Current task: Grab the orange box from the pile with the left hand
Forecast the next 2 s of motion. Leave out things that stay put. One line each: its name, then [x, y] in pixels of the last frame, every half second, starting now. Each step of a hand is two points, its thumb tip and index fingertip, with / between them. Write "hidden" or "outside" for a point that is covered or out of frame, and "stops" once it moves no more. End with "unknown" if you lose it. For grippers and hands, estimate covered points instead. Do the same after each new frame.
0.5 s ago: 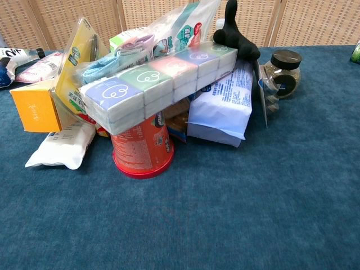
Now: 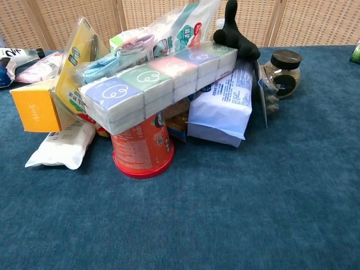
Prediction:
orange box: [47, 104] [47, 104] [47, 104] [44, 94] [31, 30]
yellow blister pack: [82, 73] [82, 73] [82, 73] [89, 77] [89, 78]
left robot hand: outside [7, 147]/[22, 67] [35, 138]/[49, 63] [35, 118]/[41, 70] outside

